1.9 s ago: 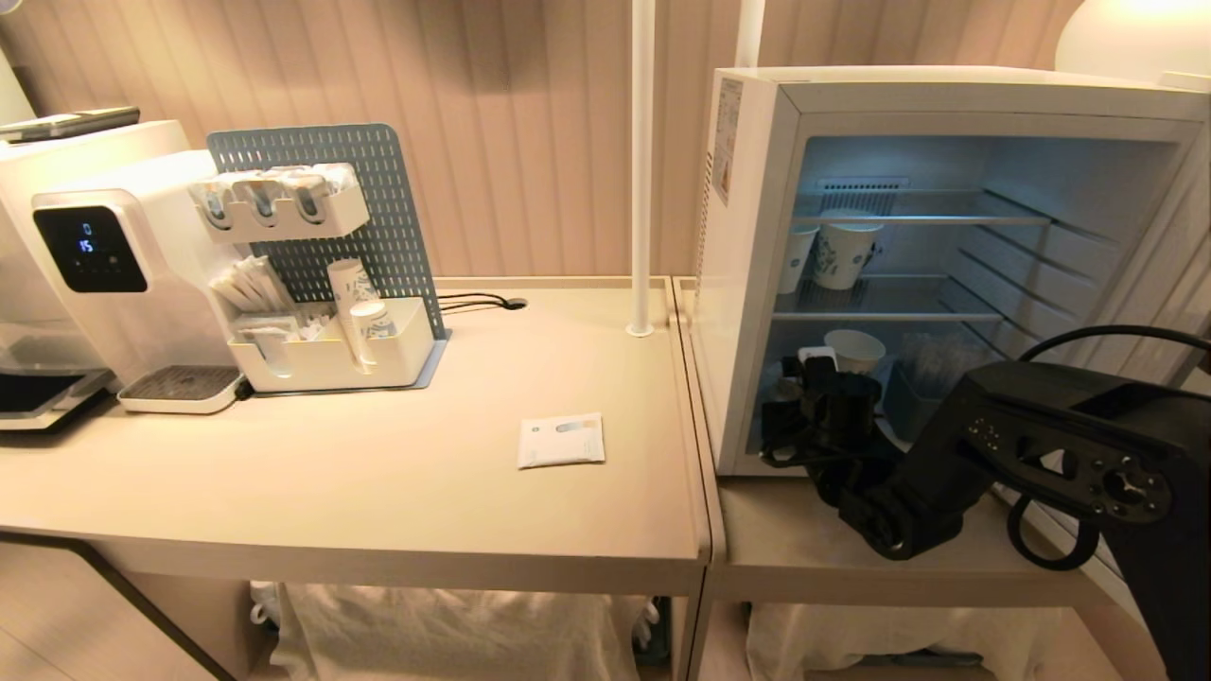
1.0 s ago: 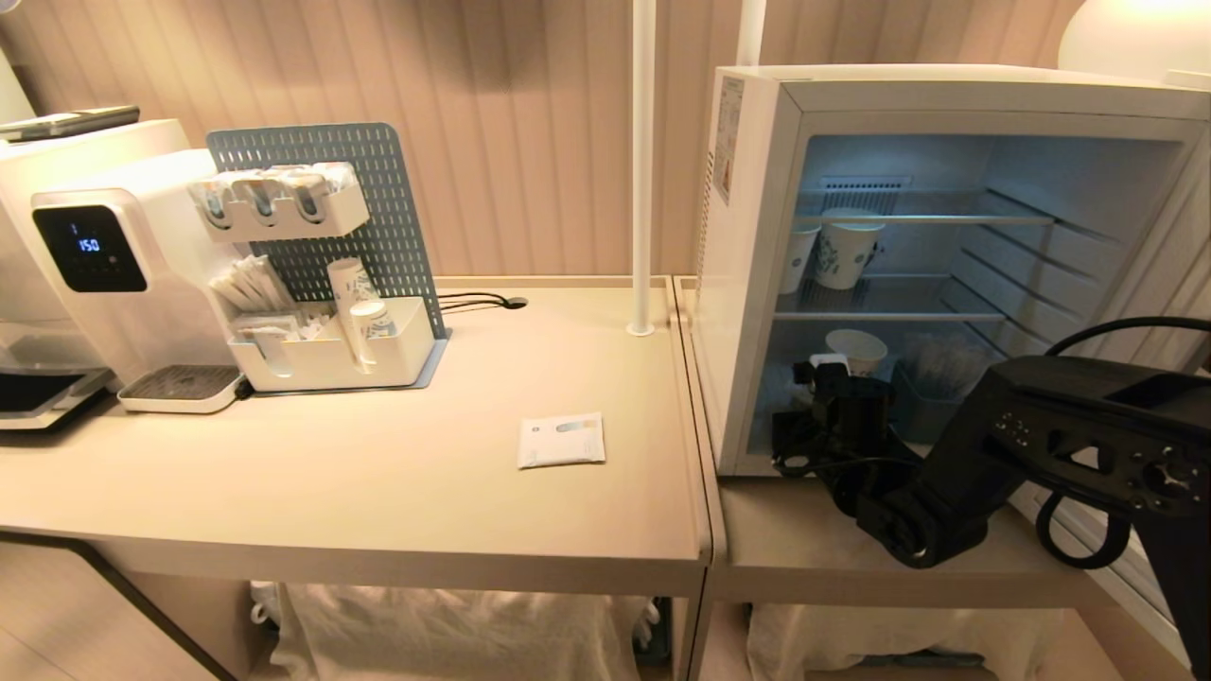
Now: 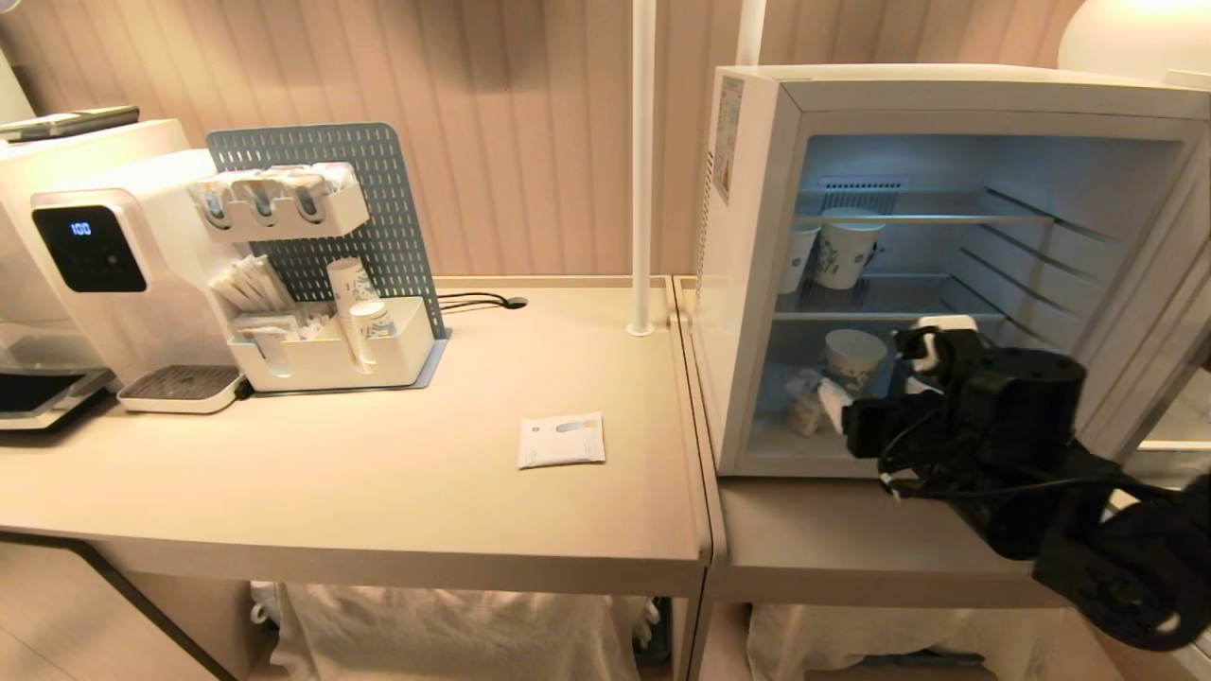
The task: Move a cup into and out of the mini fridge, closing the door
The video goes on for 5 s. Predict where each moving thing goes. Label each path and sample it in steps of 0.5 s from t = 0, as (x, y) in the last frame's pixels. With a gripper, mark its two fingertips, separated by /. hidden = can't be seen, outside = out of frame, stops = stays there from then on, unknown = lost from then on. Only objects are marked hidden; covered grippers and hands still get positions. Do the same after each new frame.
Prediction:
small yogurt cup with foil lid: (810, 401) (810, 401) (810, 401) (810, 401) (810, 401) (810, 401) (810, 401) (785, 364) (777, 353) (723, 352) (662, 353)
mini fridge door with glass window: (1150, 412) (1150, 412) (1150, 412) (1150, 412) (1150, 412) (1150, 412) (1150, 412) (1133, 377) (1118, 370) (1080, 366) (1040, 367)
white mini fridge: (918, 280) (918, 280) (918, 280) (918, 280) (918, 280) (918, 280) (918, 280) (876, 257) (859, 250) (799, 248) (726, 248)
robot's right gripper: (822, 386)/(903, 381) (1045, 396)/(1049, 396) outside outside outside outside stops

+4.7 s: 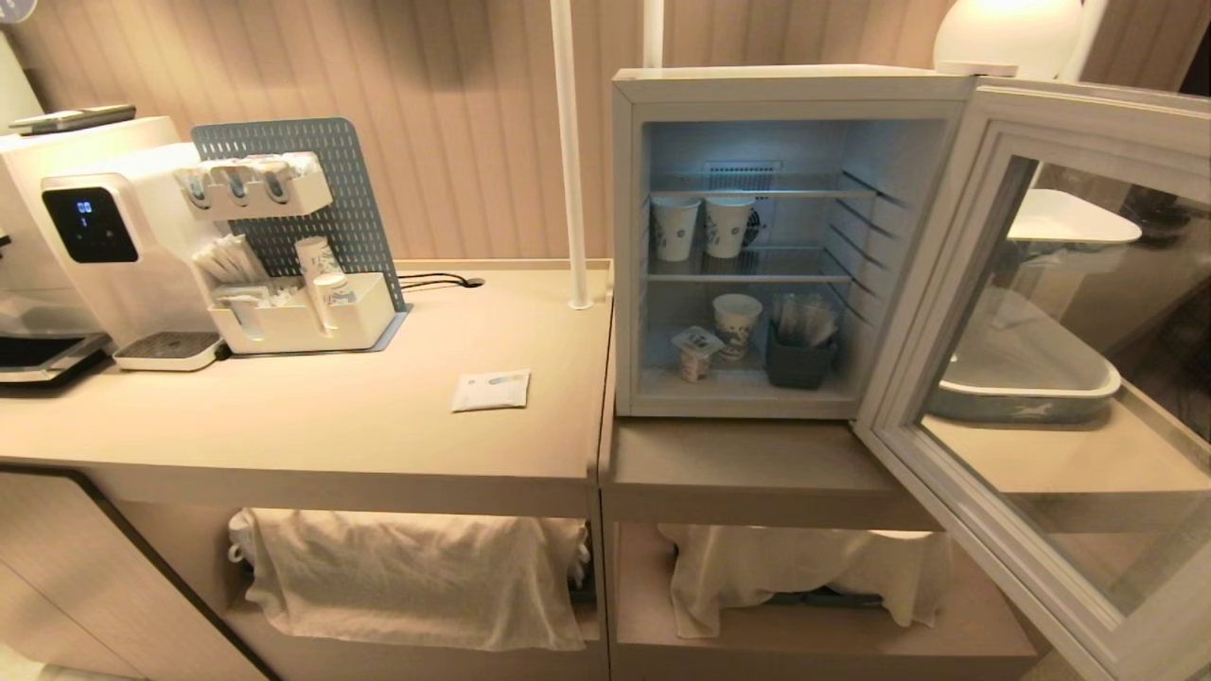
small yogurt cup with foil lid: (694, 352) (634, 354) (588, 356) stops
mini fridge door with glass window: (1060, 365) (1022, 369) (976, 375) (981, 375) (889, 377) (771, 363) (668, 337) (660, 317) (651, 298) (643, 280) (643, 280)
white mini fridge: (768, 248) (688, 248) (634, 248) stops
robot's right gripper: outside outside outside outside (1195, 534)/(1192, 532) (1070, 496)/(1067, 496) (780, 331)/(781, 332) (669, 286)/(672, 287) (650, 256)/(652, 257) (657, 240)/(660, 240) (739, 225)/(742, 225)

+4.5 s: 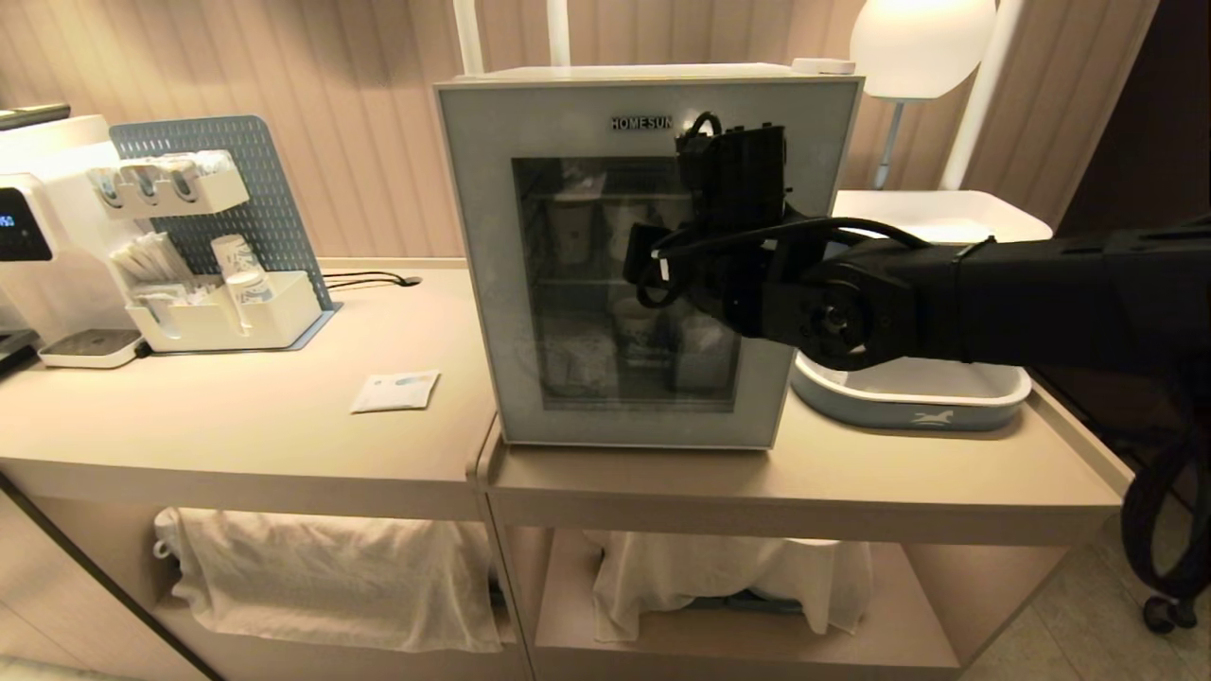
robot's right gripper: (657, 240)/(660, 240) (729, 223)/(732, 224) (1104, 165)/(1110, 165) outside outside outside stops

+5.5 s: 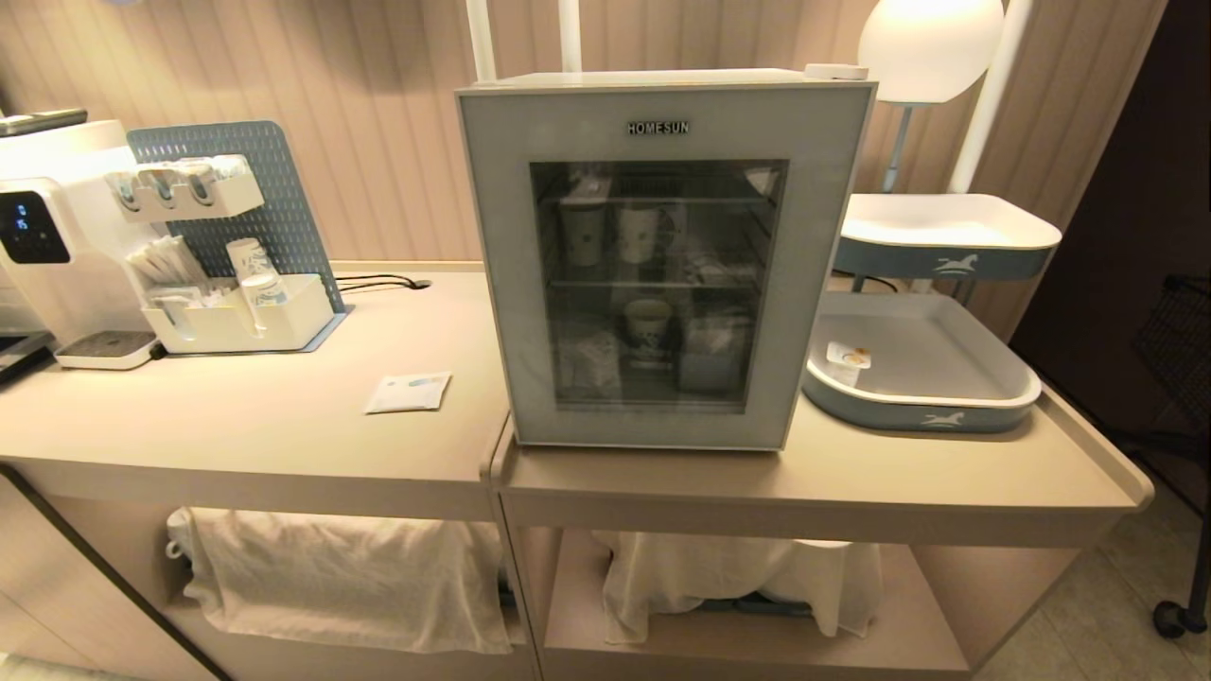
small yogurt cup with foil lid: (600, 359) (600, 365) (602, 390) stops
mini fridge door with glass window: (657, 282) (659, 287) (672, 310) stops
white mini fridge: (651, 252) (654, 257) (664, 272) stops
robot's left gripper: outside outside outside outside (142, 208)/(146, 205) (337, 294)/(337, 292) (403, 342)/(403, 342) (466, 364)/(467, 365) (460, 361)/(461, 362) (467, 341)/(469, 341) (497, 331)/(499, 331)

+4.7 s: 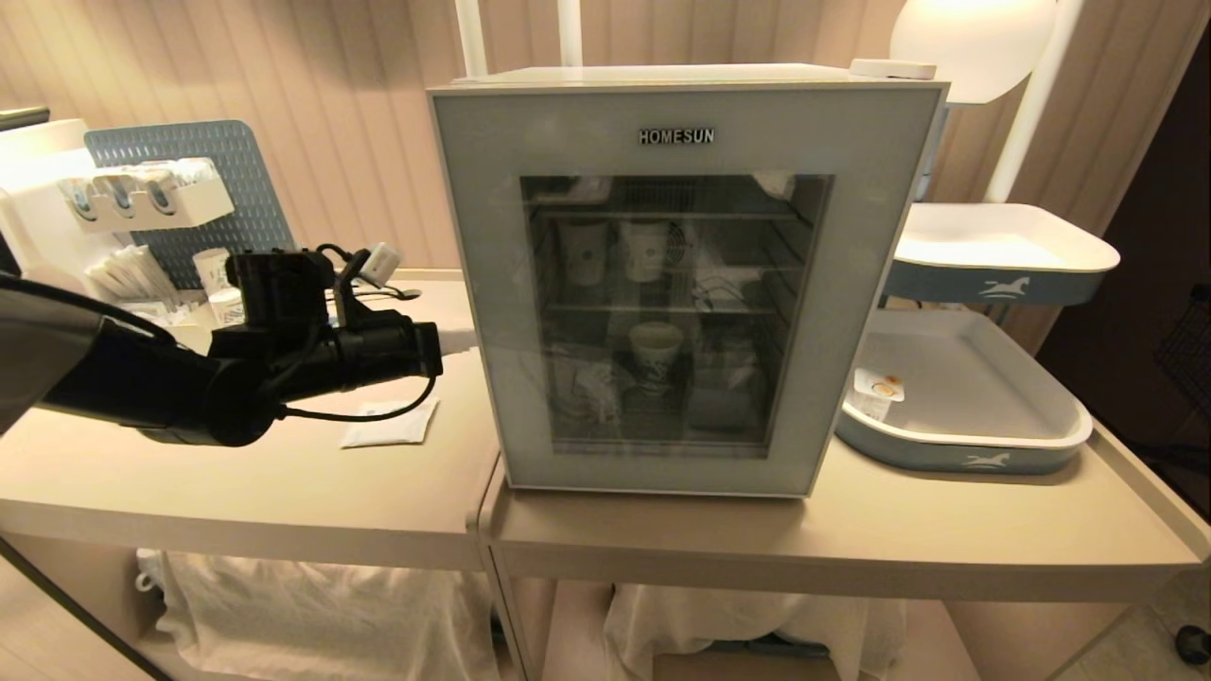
small yogurt cup with foil lid: (602, 390) (606, 390) (615, 391) (624, 393) stops
mini fridge door with glass window: (672, 310) (678, 310) (690, 311) (703, 312) stops
white mini fridge: (664, 272) (669, 272) (677, 272) (686, 275) stops
robot's left gripper: (484, 331)/(485, 331) (501, 333)/(503, 333) (521, 347)/(522, 347) (533, 353)/(534, 353) (524, 353)/(526, 353) (526, 348)/(528, 348) (503, 343)/(505, 343) (496, 339)/(498, 339) (508, 330)/(509, 330) (521, 332)/(523, 332) (519, 333)/(521, 332)

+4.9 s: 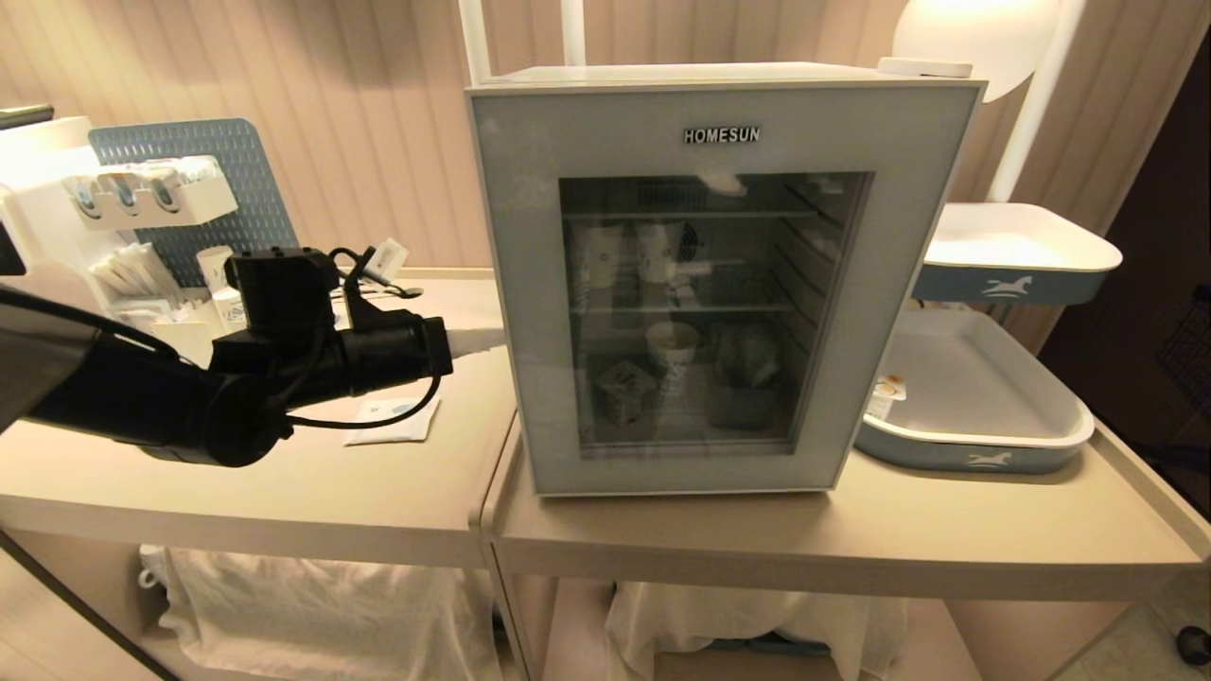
mini fridge door with glass window: (706, 308) (709, 312) (708, 320) (704, 327) (704, 327) (704, 328) (710, 338) (809, 382) (1013, 427) (1049, 413) (1033, 422)
robot's left gripper: (520, 332)/(521, 332) (522, 337)/(523, 337) (512, 366)/(513, 366) (487, 399)/(487, 399) (453, 407)/(452, 408) (459, 324)/(460, 324) (524, 358)/(525, 358) (631, 446)/(632, 447) (768, 555)/(770, 559) (402, 299)/(405, 297) outside

